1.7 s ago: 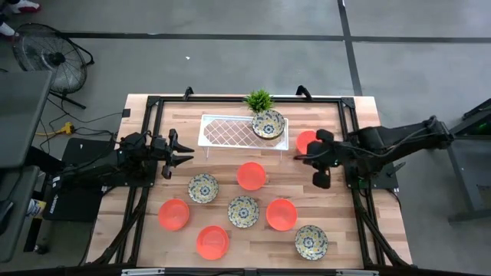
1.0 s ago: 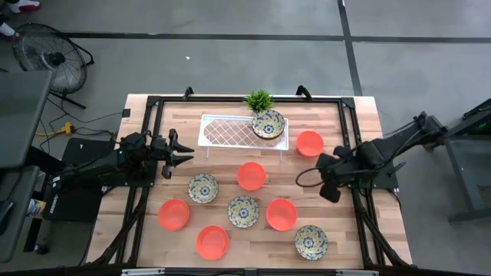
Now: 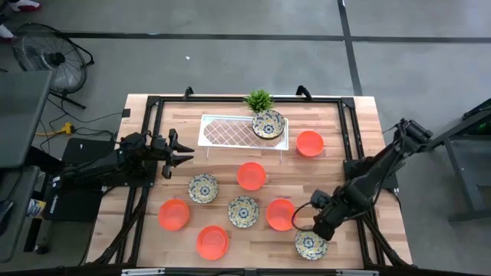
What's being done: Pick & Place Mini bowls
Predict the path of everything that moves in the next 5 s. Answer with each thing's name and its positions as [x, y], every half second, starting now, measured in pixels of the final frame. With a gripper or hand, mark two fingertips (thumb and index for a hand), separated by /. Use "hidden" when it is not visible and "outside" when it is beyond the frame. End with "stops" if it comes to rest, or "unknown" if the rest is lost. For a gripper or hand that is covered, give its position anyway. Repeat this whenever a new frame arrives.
blue patterned ceramic bowl: [311, 242] [311, 242] [311, 242] [311, 243] [310, 246] [310, 245] [307, 231] [302, 211] [290, 173] [272, 127] [270, 123]
robot's right gripper: [326, 220]/[326, 220] [319, 234]/[322, 226] [316, 233]/[319, 226] [314, 231]/[316, 227] [317, 231]/[317, 231] [317, 231]/[317, 231] [318, 227]/[318, 227] [309, 198]/[309, 198] [303, 161]/[303, 161] [287, 122]/[287, 122] [280, 113]/[280, 113]

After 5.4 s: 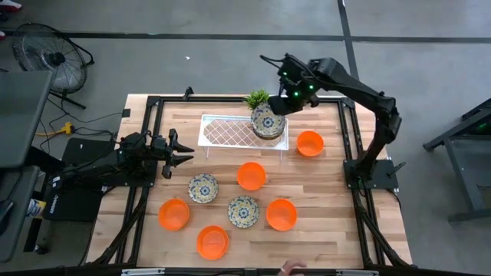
human hand: [304, 274]/[307, 265] [302, 272]/[304, 261] [300, 271]/[300, 259] [303, 272]/[304, 262] [314, 274]/[319, 271] outside outside outside outside outside outside
robot's right gripper: [282, 116]/[282, 116] [281, 117]/[281, 117] [280, 118]/[280, 118] [278, 117]/[281, 116] [297, 115]/[304, 113] [312, 142]/[318, 139] [307, 153]/[311, 149] [306, 156]/[310, 152] [312, 153]/[318, 151] [321, 147]/[327, 147] [318, 149]/[324, 150]

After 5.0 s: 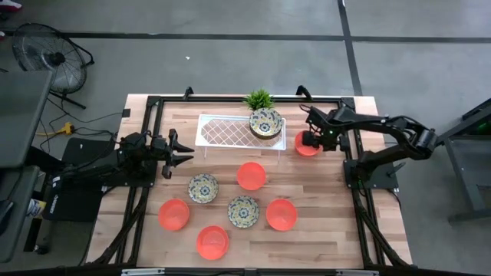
orange plastic bowl: [308, 143] [309, 143] [308, 151] [311, 163] [311, 174] [306, 184] [294, 195] [278, 201] [268, 202] [264, 199] [264, 200]
robot's left gripper: [195, 152]/[194, 157] [195, 152]/[194, 157] [195, 152]/[194, 157] [194, 152]/[194, 157] [194, 152]/[194, 157] [195, 151]/[194, 156] [194, 142]/[194, 147] [193, 153]/[191, 158] [189, 149]/[188, 155] [202, 165]/[199, 170] [225, 186]/[221, 189]
robot's right gripper: [318, 149]/[324, 150] [320, 150]/[323, 150] [322, 153]/[322, 153] [325, 162]/[325, 162] [324, 172]/[324, 172] [318, 182]/[318, 182] [309, 195]/[309, 195] [291, 199]/[291, 199] [284, 197]/[284, 197] [280, 191]/[280, 191] [279, 195]/[279, 195]

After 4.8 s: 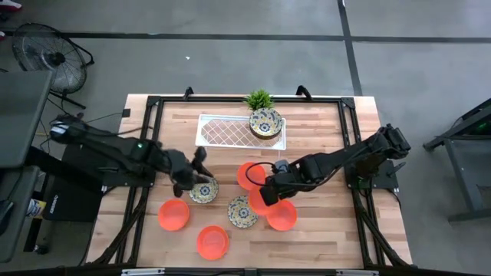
orange plastic bowl: [264, 199] [264, 200] [263, 202] [263, 202] [263, 197] [264, 193] [265, 188] [267, 181] stops
robot's left gripper: [214, 177]/[211, 182] [242, 194]/[238, 196] [250, 201]/[245, 201] [249, 199]/[245, 199] [248, 200]/[243, 199] [249, 191]/[245, 195] [248, 182]/[248, 189] [253, 178]/[253, 184] [254, 174]/[255, 180] [258, 172]/[260, 179] [258, 168]/[260, 174]
robot's right gripper: [279, 193]/[279, 193] [279, 194]/[279, 194] [281, 198]/[281, 198] [274, 197]/[275, 197] [276, 198]/[276, 198] [279, 191]/[279, 191] [280, 178]/[280, 178] [280, 169]/[280, 169] [280, 164]/[280, 164] [279, 162]/[279, 162] [279, 167]/[279, 167]

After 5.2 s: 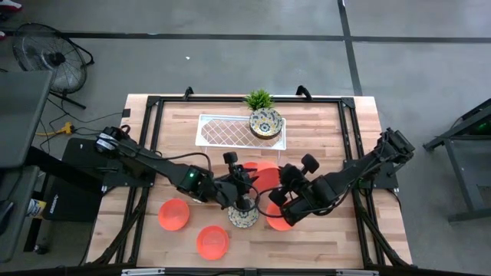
orange plastic bowl: [265, 178] [264, 181] [261, 185] [254, 187] [241, 175] [225, 143] [220, 128] stops
robot's left gripper: [258, 166]/[259, 172] [255, 166]/[256, 173] [255, 169]/[255, 169] [253, 172]/[253, 172] [233, 153]/[233, 153] [223, 125]/[223, 125] [218, 110]/[218, 110] [221, 111]/[221, 111] [215, 110]/[215, 110] [216, 113]/[216, 113] [219, 113]/[219, 114]
robot's right gripper: [279, 169]/[279, 169] [276, 175]/[276, 175] [273, 176]/[273, 176] [270, 183]/[275, 175] [291, 172]/[299, 164] [289, 179]/[296, 171] [288, 178]/[295, 170] stops

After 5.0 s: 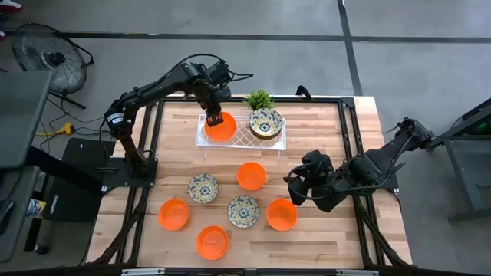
orange plastic bowl: [282, 215] [282, 215] [282, 215] [282, 215] [282, 215] [282, 215] [282, 215] [282, 215] [284, 215] [290, 210] [299, 201]
robot's left gripper: [219, 113]/[219, 114] [221, 113]/[222, 115] [221, 105]/[221, 114] [217, 97]/[216, 107] [212, 101]/[209, 112] [211, 110]/[207, 122] [212, 112]/[206, 125] [207, 113]/[201, 125] [206, 114]/[201, 126] [206, 114]/[201, 126] [211, 114]/[207, 127]
robot's right gripper: [285, 179]/[292, 172] [285, 180]/[293, 173] [285, 181]/[293, 175] [295, 182]/[304, 177] [301, 189]/[311, 185] [299, 211]/[310, 210] [295, 217]/[306, 217] [293, 218]/[304, 218] [296, 219]/[302, 219] [301, 220]/[301, 220] [316, 204]/[316, 204]

